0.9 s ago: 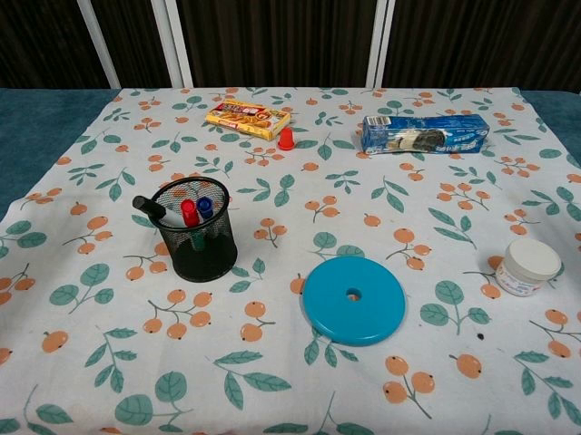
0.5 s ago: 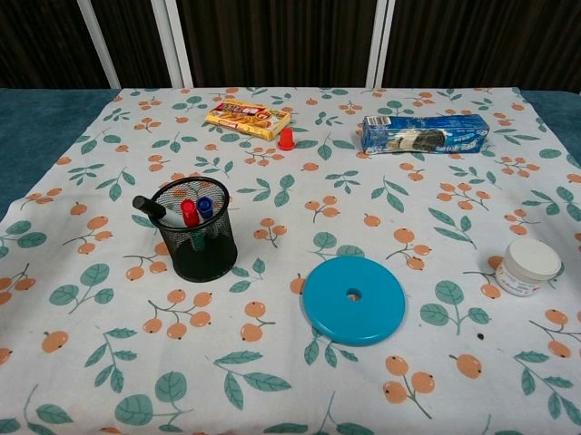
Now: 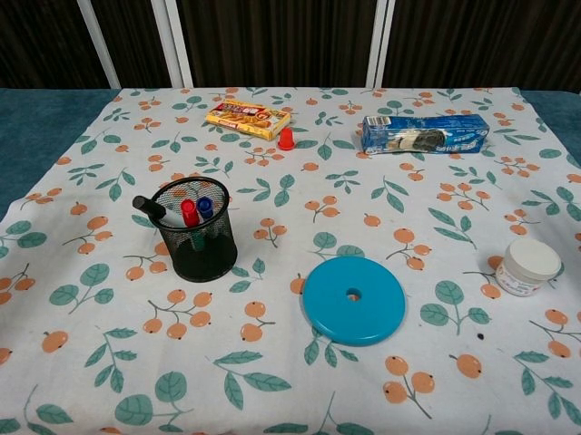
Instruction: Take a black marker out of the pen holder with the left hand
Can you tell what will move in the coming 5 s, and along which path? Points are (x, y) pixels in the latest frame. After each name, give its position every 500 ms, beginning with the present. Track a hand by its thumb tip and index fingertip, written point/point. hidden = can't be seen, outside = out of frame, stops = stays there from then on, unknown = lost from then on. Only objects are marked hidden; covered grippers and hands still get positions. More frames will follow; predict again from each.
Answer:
black-capped white marker: (176, 222) (176, 222) (176, 222) (176, 222) (176, 222) (179, 221) (179, 222) (173, 210) (119, 119) (69, 97) (72, 123)
left robot hand: outside outside (72, 197)/(102, 133) (130, 217)/(152, 183) (148, 218)/(164, 192) (151, 216)/(158, 197) (154, 217)/(159, 201) (147, 205)/(152, 190) (82, 116)/(90, 97) (31, 94)/(38, 73) (46, 121)/(50, 104)

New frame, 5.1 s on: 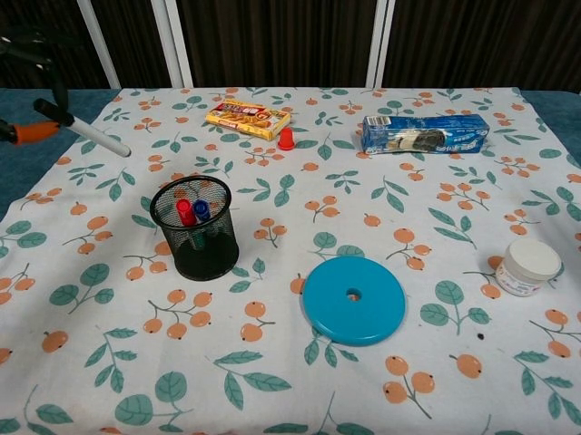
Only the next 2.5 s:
black-capped white marker: (83, 128) (129, 164) (130, 197) (143, 232) stops
left robot hand: (59, 126)/(64, 110) (108, 159)/(116, 144) (86, 184)/(116, 147) (51, 169)/(90, 96) outside outside

